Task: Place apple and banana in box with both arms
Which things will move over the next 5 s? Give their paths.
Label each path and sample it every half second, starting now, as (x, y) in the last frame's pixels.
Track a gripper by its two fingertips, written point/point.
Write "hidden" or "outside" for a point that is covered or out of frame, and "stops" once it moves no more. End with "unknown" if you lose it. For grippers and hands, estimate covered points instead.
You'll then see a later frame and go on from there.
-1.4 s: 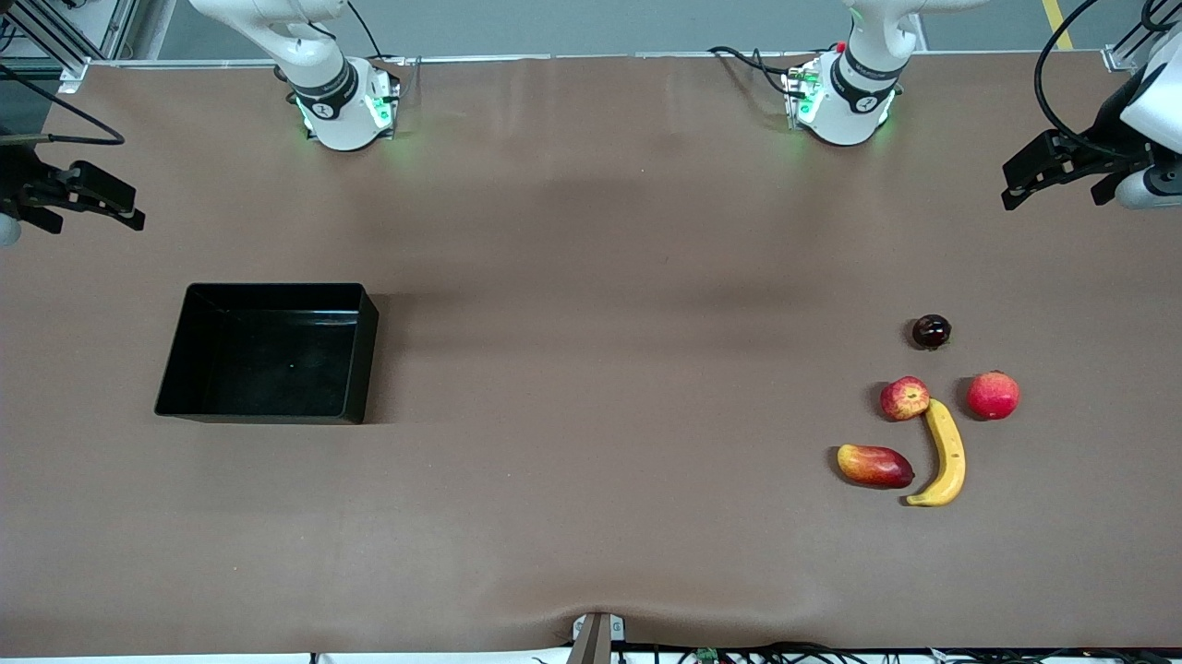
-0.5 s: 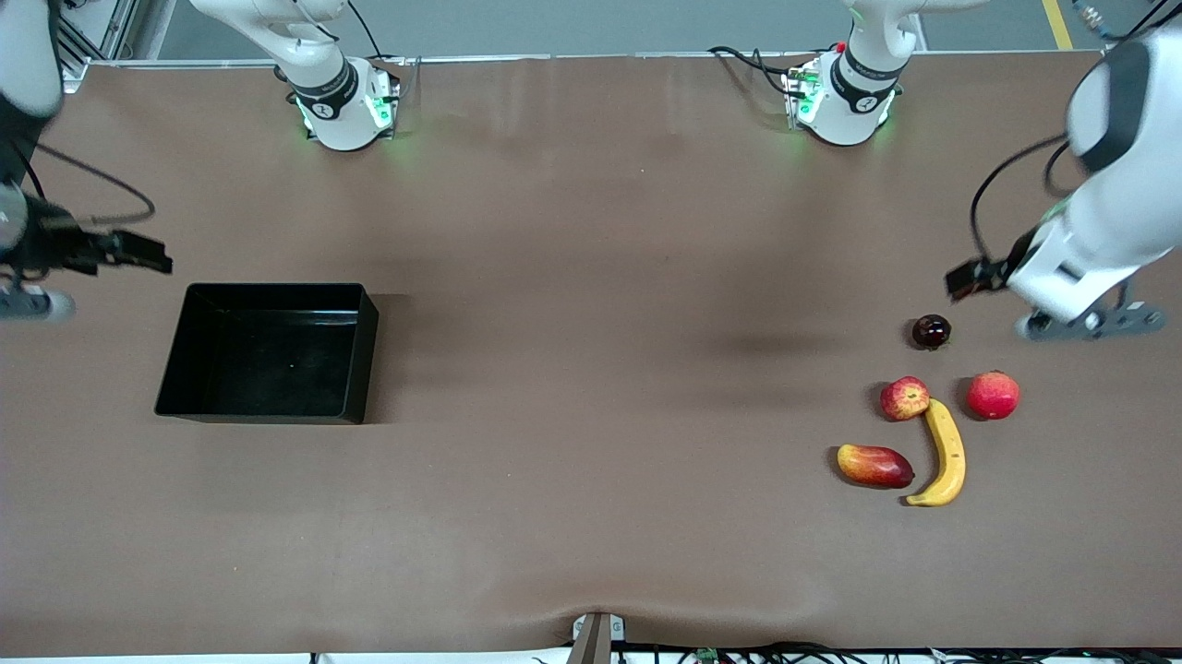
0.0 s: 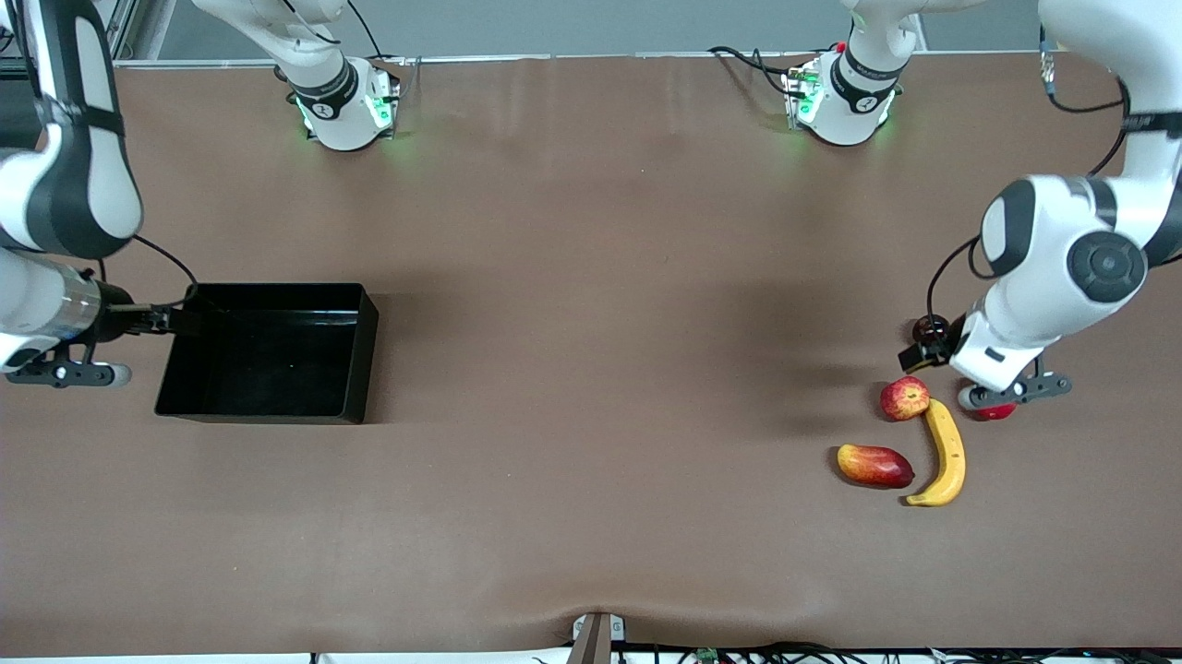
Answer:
black box: (268, 352) (268, 352) (269, 351) (270, 350) (264, 323) (347, 315) (482, 315) (597, 316) (623, 318) (649, 320) (656, 321)
red-yellow apple: (905, 398) (912, 401) (919, 403) (926, 405) (959, 367) (971, 341) (943, 326) (905, 313) (818, 310) (732, 307) (708, 300)
robot's left gripper: (909, 372)/(964, 362) (889, 401)/(938, 391) (892, 404)/(926, 397) (915, 410)/(948, 402) (943, 369)/(984, 361) (954, 341)/(998, 332) (940, 315)/(987, 308) (883, 308)/(928, 298) (755, 312)/(795, 301) (697, 307)/(732, 298) (696, 302)/(727, 293)
robot's right gripper: (138, 329)/(197, 331) (142, 344)/(195, 344) (173, 350)/(201, 351) (182, 350)/(185, 350) (165, 331)/(167, 331) (253, 317)/(255, 316) (391, 321)/(394, 321) (512, 313)/(514, 313) (568, 308)/(570, 308) (553, 317)/(582, 318) (473, 311)/(529, 317)

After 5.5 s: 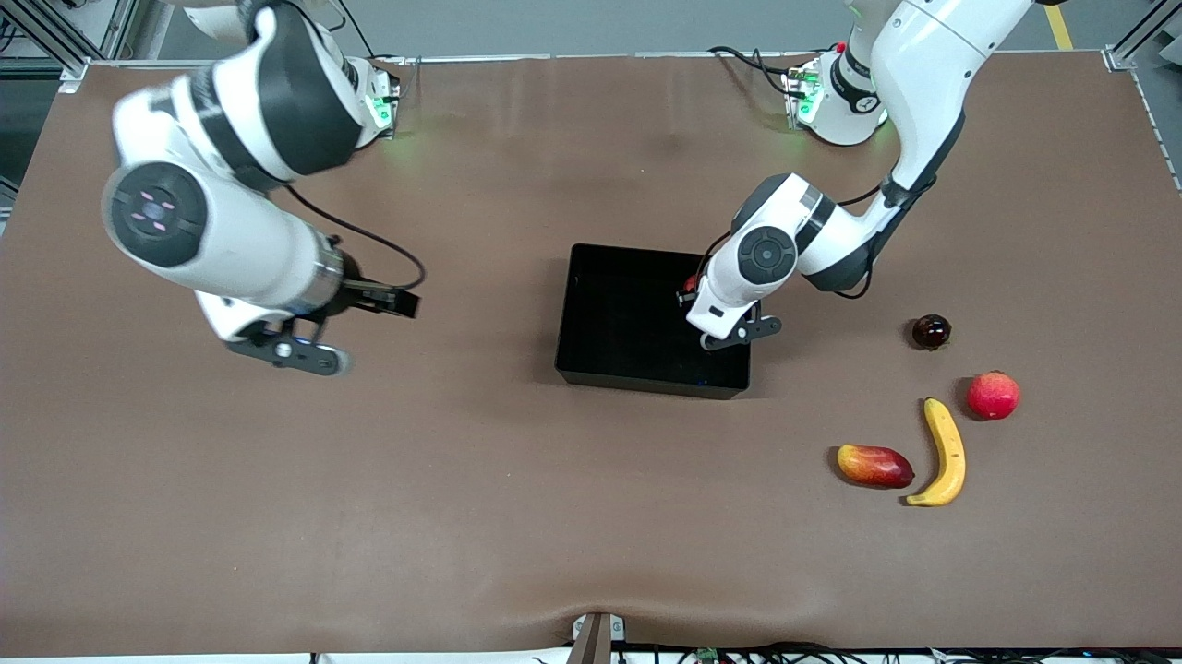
yellow banana: (944, 456) (944, 456) (944, 456) (944, 456) (952, 451) (960, 447) (932, 404) (768, 342) (666, 321) (640, 330) (630, 335)
robot's left gripper: (684, 305)/(724, 294) (750, 346)/(804, 327) (897, 404)/(953, 394) (930, 441)/(978, 445) (942, 456)/(973, 460) (961, 465)/(982, 467) (929, 408)/(952, 412) (770, 343)/(791, 344) (665, 321)/(684, 319) (636, 333)/(653, 331) (621, 344)/(654, 338)
robot's right gripper: (343, 293)/(407, 309) (258, 241)/(328, 261) (179, 244)/(248, 261) (98, 218)/(171, 229) (89, 206)/(164, 209) (78, 209)/(153, 210) stops

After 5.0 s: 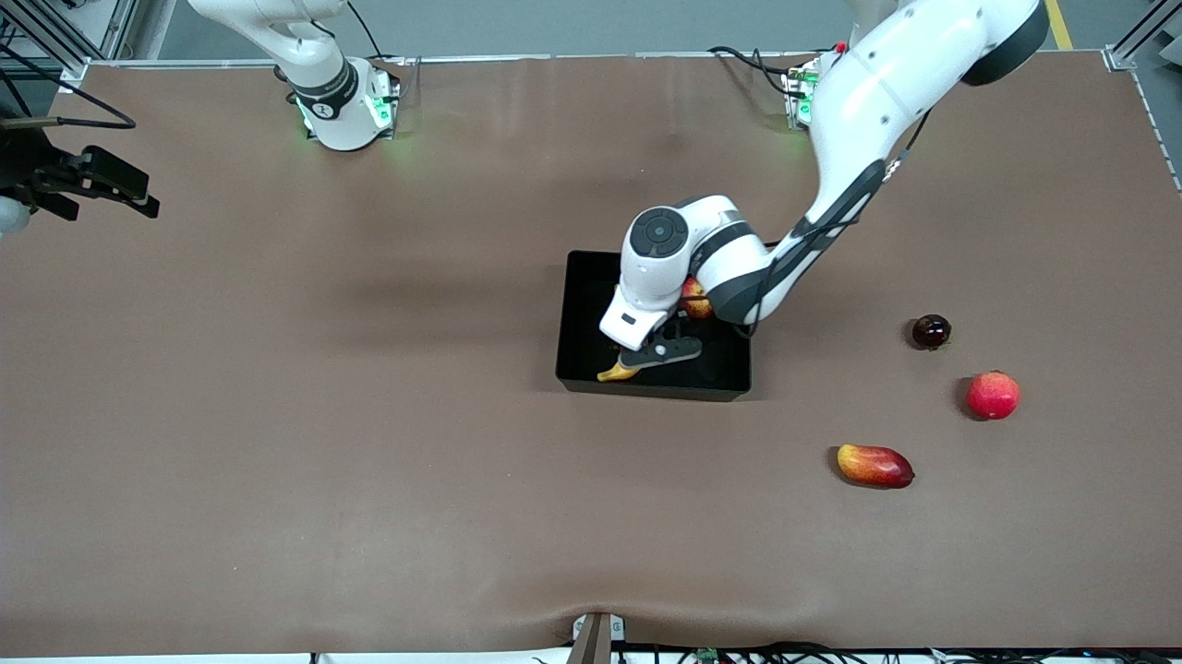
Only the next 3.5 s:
robot's left gripper: (621, 348)/(658, 341) (705, 356)/(765, 337) (868, 346)/(939, 331) (959, 318)/(1037, 307) (972, 268)/(1055, 255) (973, 251)/(1051, 239) (961, 253)/(1040, 243) (980, 244)/(1060, 238)
robot's right gripper: (79, 213)/(154, 211) (74, 214)/(149, 212) (64, 214)/(141, 213) (63, 213)/(141, 213) (55, 212)/(133, 213) stops

